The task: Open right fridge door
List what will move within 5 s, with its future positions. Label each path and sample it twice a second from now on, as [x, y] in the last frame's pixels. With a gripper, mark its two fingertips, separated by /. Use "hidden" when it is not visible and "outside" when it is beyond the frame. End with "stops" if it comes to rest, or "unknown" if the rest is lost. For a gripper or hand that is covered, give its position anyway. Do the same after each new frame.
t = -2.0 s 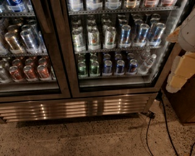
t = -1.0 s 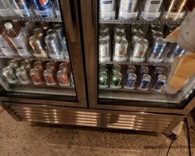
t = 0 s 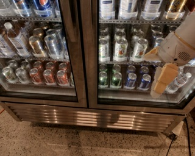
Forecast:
robot gripper: [144, 58]/[154, 97] [139, 61]/[150, 97] [137, 62]/[149, 97] [138, 71]/[153, 110] [143, 80]/[158, 124] [136, 81]/[157, 121] [129, 81]/[155, 118] [127, 72]/[153, 113] [126, 69]/[153, 111] [126, 61]/[152, 106] [125, 48]/[153, 98]

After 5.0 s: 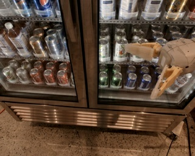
steel-framed glass fridge door: [140, 55] [140, 55] [140, 55] [140, 55] [140, 55] [140, 55] [140, 55] [140, 55] [140, 55] [151, 62] [154, 65]
robot gripper: [125, 48]/[153, 98] [126, 48]/[150, 98] [127, 48]/[147, 98] [126, 44]/[146, 95] [122, 30]/[146, 86] [122, 30]/[143, 86] [124, 30]/[140, 86] [125, 33]/[137, 88] [122, 41]/[135, 90] stops

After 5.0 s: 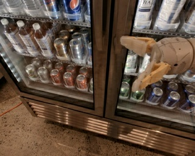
steel-framed glass fridge door: [154, 65] [136, 59] [122, 54] [122, 54] [139, 57] stops
robot gripper: [120, 40]/[133, 90] [120, 40]/[133, 90] [119, 40]/[133, 90] [113, 36]/[126, 84] [111, 35]/[124, 82] [109, 34]/[121, 79] [107, 24]/[111, 60] [105, 25]/[109, 59] [101, 28]/[106, 59] [103, 27]/[106, 59] [104, 26]/[105, 59]

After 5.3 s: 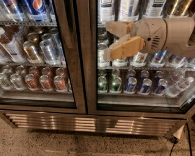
steel-framed glass fridge door: [139, 57] [145, 59] [152, 60] [152, 60] [152, 60] [136, 56] [103, 56] [76, 57] stops
robot gripper: [105, 26]/[105, 59] [105, 25]/[105, 55] [105, 23]/[104, 52] [104, 24]/[100, 44] [104, 25]/[97, 37] [97, 32]/[95, 37] [95, 34]/[95, 37] [95, 37]/[95, 40] [94, 45]/[93, 48] [91, 56]/[90, 59] [87, 75]/[87, 78]

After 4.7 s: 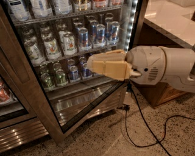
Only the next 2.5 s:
steel-framed glass fridge door: [76, 58] [76, 59] [76, 59] [64, 62] [51, 65] [69, 62]
robot gripper: [89, 61]/[88, 64] [88, 75]/[87, 78] [89, 73]/[88, 76] [92, 83]/[91, 86] [94, 94]/[93, 97] [94, 94]/[93, 97]

